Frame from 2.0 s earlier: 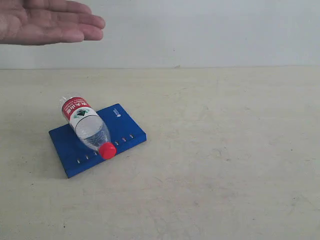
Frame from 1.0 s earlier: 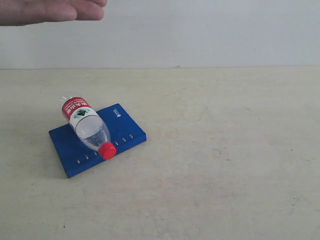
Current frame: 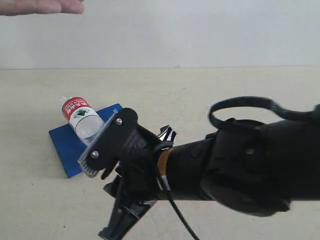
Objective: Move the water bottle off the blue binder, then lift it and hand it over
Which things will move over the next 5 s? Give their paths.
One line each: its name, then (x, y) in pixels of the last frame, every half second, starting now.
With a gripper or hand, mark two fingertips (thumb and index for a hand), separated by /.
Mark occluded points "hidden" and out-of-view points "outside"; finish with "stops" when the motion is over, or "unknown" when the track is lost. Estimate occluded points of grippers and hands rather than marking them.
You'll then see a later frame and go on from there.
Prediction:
clear water bottle with red cap: (87, 126) (87, 126) (89, 126) (90, 126) (156, 97) (186, 83) (189, 81) (189, 79) (186, 77) stops
human hand: (30, 0)/(74, 0) (30, 0)/(73, 0) (30, 0)/(72, 0) (30, 0)/(71, 0) (32, 0)/(71, 1) (34, 0)/(71, 5) (36, 1)/(70, 13) (41, 7)/(72, 23) (46, 31)/(73, 46) (31, 7)/(63, 10) outside
robot's right gripper: (109, 190)/(119, 172) (100, 149)/(121, 132) (100, 156)/(121, 140) (104, 153)/(117, 143) (162, 109)/(175, 105) (194, 66)/(208, 61) (192, 55)/(205, 49) (186, 49)/(200, 43) (183, 54)/(203, 45) (251, 3)/(256, 1) outside

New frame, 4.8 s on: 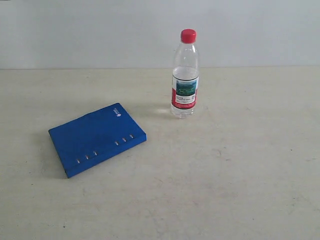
blue ring binder: (97, 140) (97, 140) (97, 140) (97, 140) (97, 140) (114, 148) (137, 157) (137, 158) (138, 157) (138, 154) (139, 151)
human hand: outside (27, 0)/(62, 0) outside outside outside outside (138, 0)/(158, 21) (135, 0)/(156, 20) (133, 0)/(153, 13) (136, 2)/(154, 17) (139, 4)/(154, 22)
robot's left gripper: outside outside outside (16, 133)/(26, 133) (70, 109)/(92, 109) (82, 128)/(98, 131) (110, 140)/(116, 140) (114, 151)/(118, 147) (118, 147)/(122, 143) (128, 146)/(129, 145) (124, 134)/(125, 134)
robot's right gripper: outside (238, 161)/(261, 159) (164, 188)/(178, 187) (120, 152)/(139, 155) (118, 158)/(136, 162) (113, 174)/(132, 174) (113, 177)/(131, 177) (107, 168)/(122, 171) (170, 146)/(176, 150) (170, 164)/(194, 167) (186, 147)/(210, 155)

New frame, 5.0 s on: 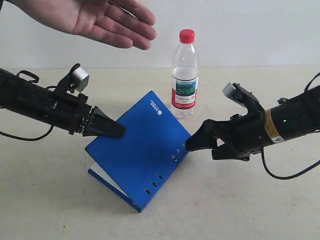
blue ring binder: (139, 151) (131, 152) (119, 161) (99, 181) (86, 193) (86, 193) (108, 187) (129, 180) (146, 175) (150, 171) (156, 164)
human hand: (139, 4)/(154, 22) (133, 2)/(157, 8) (128, 0)/(156, 0) (125, 0)/(154, 0) (126, 0)/(155, 0) outside outside outside (118, 0)/(146, 0) stops
robot's left gripper: (124, 134)/(125, 134) (117, 115)/(118, 115) (114, 123)/(115, 123) (102, 135)/(109, 136) (88, 127)/(108, 126) (62, 158)/(81, 158) (31, 194)/(55, 193) (82, 174)/(99, 167) (84, 155)/(100, 151) (87, 186)/(106, 180) (119, 179)/(127, 168)
robot's right gripper: (186, 147)/(210, 155) (175, 136)/(192, 148) (168, 148)/(176, 165) (145, 179)/(149, 182) (141, 188)/(141, 188) (146, 185)/(146, 185) (169, 131)/(169, 131) (169, 128)/(179, 126) (162, 141)/(180, 140) (191, 143)/(209, 150) (184, 165)/(200, 176)

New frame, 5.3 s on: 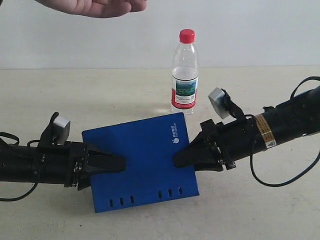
blue ring binder: (141, 162) (135, 162) (130, 161) (128, 151) (132, 136) (141, 129) (139, 135) (135, 137) (133, 135) stops
human hand: (116, 0)/(144, 0) (115, 0)/(143, 0) (114, 0)/(143, 0) (113, 0)/(140, 0) outside outside (100, 0)/(127, 0) outside outside outside outside
robot's left gripper: (120, 176)/(127, 165) (122, 155)/(127, 152) (124, 148)/(127, 145) (118, 142)/(121, 140) (121, 121)/(124, 117) (136, 125)/(139, 118) (132, 126)/(136, 119) (127, 141)/(136, 132) (120, 124)/(126, 121) (115, 118)/(122, 117) (90, 118)/(120, 113)
robot's right gripper: (173, 163)/(178, 167) (161, 180)/(161, 180) (173, 146)/(173, 147) (178, 140)/(191, 157) (174, 167)/(188, 188) (154, 165)/(169, 181) (152, 153)/(165, 168) (156, 156)/(164, 164) (157, 152)/(162, 157) (158, 145)/(162, 151) (157, 157)/(161, 160)

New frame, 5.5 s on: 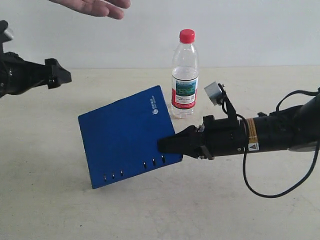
blue ring binder: (129, 137) (125, 112) (120, 86) (116, 61) (124, 59) (131, 58) (137, 59) (138, 66) (134, 76) (119, 74) (124, 82)
human hand: (105, 0)/(129, 2) (98, 15)/(122, 13) (91, 30)/(114, 24) (84, 44)/(107, 35) (95, 27)/(112, 38) (106, 9)/(116, 41) (112, 3)/(119, 46) (109, 14)/(122, 60) (97, 33)/(124, 79) (73, 32)/(106, 77) (80, 43)/(114, 86)
robot's left gripper: (29, 82)/(69, 77) outside/(43, 47) outside/(29, 75) outside/(29, 75) outside/(31, 75) outside/(2, 38) outside outside outside outside outside
robot's right gripper: (157, 146)/(161, 146) (164, 108)/(169, 102) (158, 34)/(166, 25) (149, 38)/(171, 15) outside outside (311, 164)/(311, 164) (315, 162)/(315, 162) (317, 172)/(317, 172) outside outside

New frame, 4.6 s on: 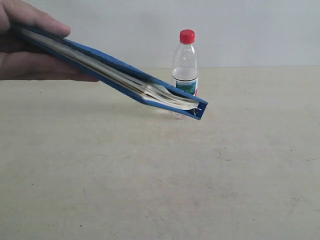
blue ring binder: (116, 74) (126, 84) (142, 88) (158, 91) (161, 87) (160, 82) (159, 77) (155, 83) (151, 89) (151, 87) (147, 88)
human hand: (68, 32)/(102, 76) (83, 46)/(117, 88) (99, 48)/(131, 91) (117, 50)/(146, 94) (119, 45)/(149, 90) (117, 38)/(149, 85) (115, 32)/(149, 80) (110, 37)/(141, 86) (105, 41)/(133, 92) (106, 40)/(135, 91) (103, 43)/(133, 92)

